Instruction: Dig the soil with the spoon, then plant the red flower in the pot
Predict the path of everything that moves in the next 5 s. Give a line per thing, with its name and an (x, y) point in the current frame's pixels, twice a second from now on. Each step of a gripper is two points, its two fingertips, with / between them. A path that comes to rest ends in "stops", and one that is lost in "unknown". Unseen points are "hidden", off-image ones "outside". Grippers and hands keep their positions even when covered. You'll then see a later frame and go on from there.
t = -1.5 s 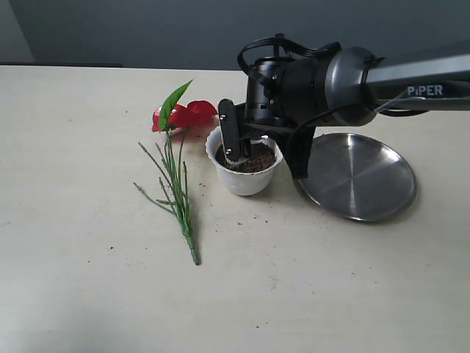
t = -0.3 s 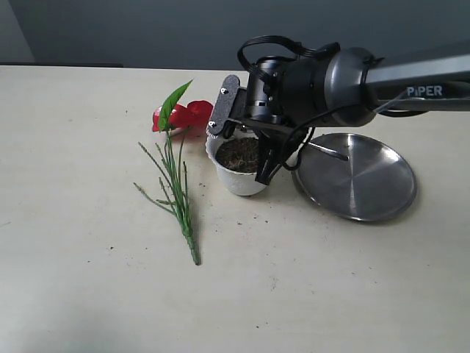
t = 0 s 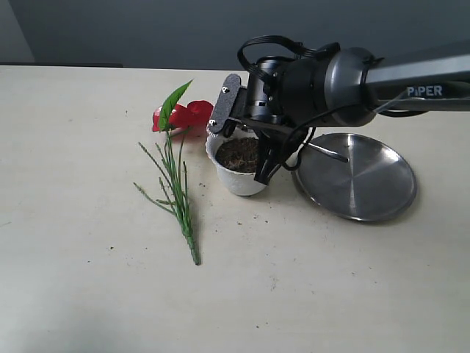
metal spoon: (298, 140) (292, 142) (285, 144) (296, 124) (340, 92) (379, 87) (374, 127) (368, 149) (366, 153) (367, 160) (358, 167)
robot's right gripper: (286, 138)/(286, 136) (285, 138)/(286, 136) (272, 129)/(274, 127) (278, 113)/(280, 111) (348, 58)/(350, 57) (376, 71)/(378, 70) (368, 118)/(371, 118) (361, 139)/(364, 139) (368, 139)/(370, 139) (359, 148)/(361, 148) (353, 162)/(355, 162)

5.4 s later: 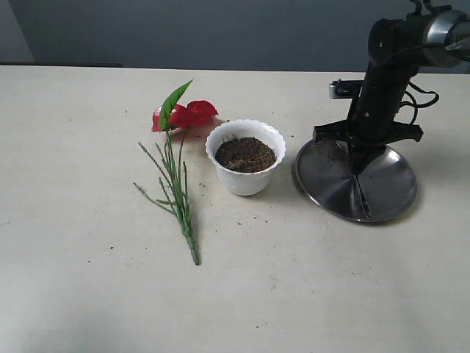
robot's right gripper: (351, 174)/(353, 174) (350, 175)/(352, 175) (350, 175)/(352, 175) (350, 173)/(352, 173) (350, 178)/(352, 178) (348, 180)/(350, 180) (342, 180)/(353, 180) (338, 181)/(358, 181) (363, 103)/(363, 103) (384, 13)/(384, 13) (422, 3)/(422, 3)

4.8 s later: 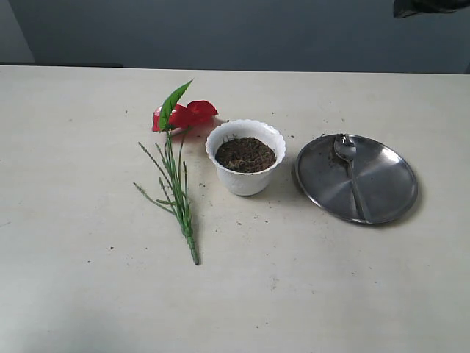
robot's right gripper: (399, 8)/(400, 8) (464, 10)/(464, 10) outside outside outside outside outside outside outside outside outside

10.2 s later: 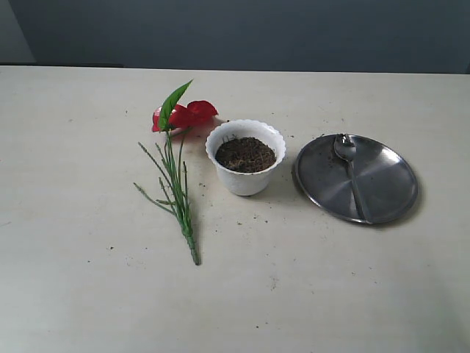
robot's left gripper: outside outside outside outside outside outside outside outside (86, 100)/(139, 91) (96, 105)/(147, 98) (99, 116)/(165, 98)

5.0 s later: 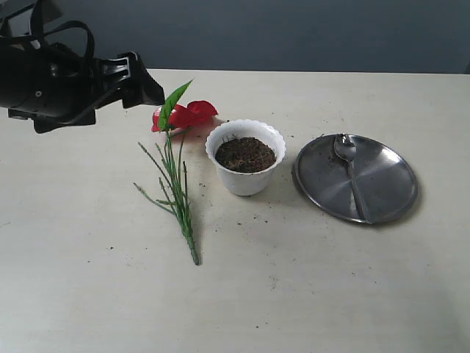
robot's left gripper: (99, 116)/(165, 98) (112, 131)/(175, 113) (115, 134)/(177, 121) (114, 140)/(176, 131) (102, 140)/(166, 128) (130, 152)/(191, 140) (139, 167)/(199, 157) (144, 166)/(202, 156) (141, 167)/(198, 161) (139, 169)/(197, 164) (142, 167)/(200, 160)

